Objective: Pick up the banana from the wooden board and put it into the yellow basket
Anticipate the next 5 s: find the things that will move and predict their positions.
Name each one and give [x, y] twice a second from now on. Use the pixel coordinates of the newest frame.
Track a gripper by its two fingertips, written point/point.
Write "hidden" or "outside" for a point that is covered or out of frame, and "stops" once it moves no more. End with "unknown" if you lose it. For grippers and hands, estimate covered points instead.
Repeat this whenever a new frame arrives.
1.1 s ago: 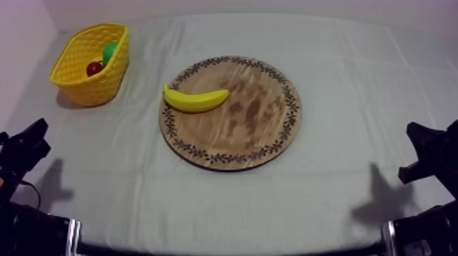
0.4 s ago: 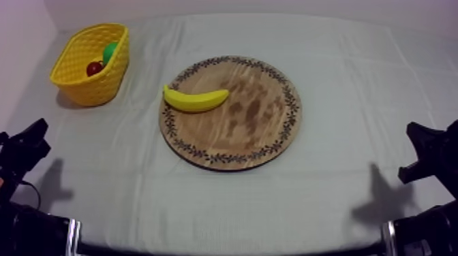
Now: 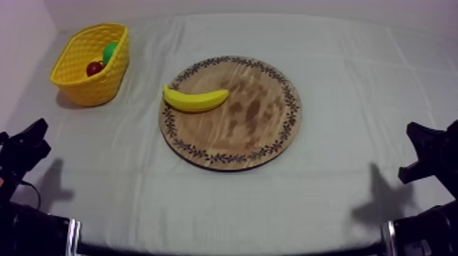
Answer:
robot's left gripper: [44, 124]/[44, 124] [43, 126]/[43, 126] [21, 95]/[21, 95] [18, 23]/[18, 23] [83, 14]/[83, 14] [131, 34]/[131, 34] [137, 48]/[148, 63] [154, 55]/[171, 83] [169, 76]/[183, 105] [182, 88]/[195, 115] [189, 99]/[196, 115]

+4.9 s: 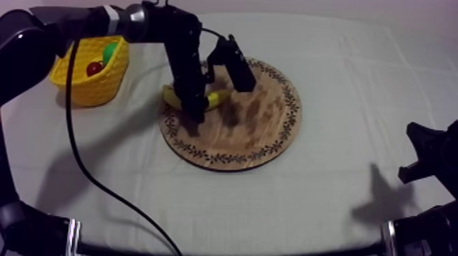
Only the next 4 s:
yellow banana: [196, 100] [180, 95] [137, 25] [101, 24] [81, 29] [85, 43] [88, 58] [90, 67] [90, 67]
robot's left gripper: [188, 97]/[196, 115] [183, 90]/[189, 101] [136, 20]/[145, 27] outside [84, 28]/[95, 32] [69, 28]/[95, 34] [51, 9]/[74, 11] [11, 23]/[14, 22] [14, 84]/[14, 83]

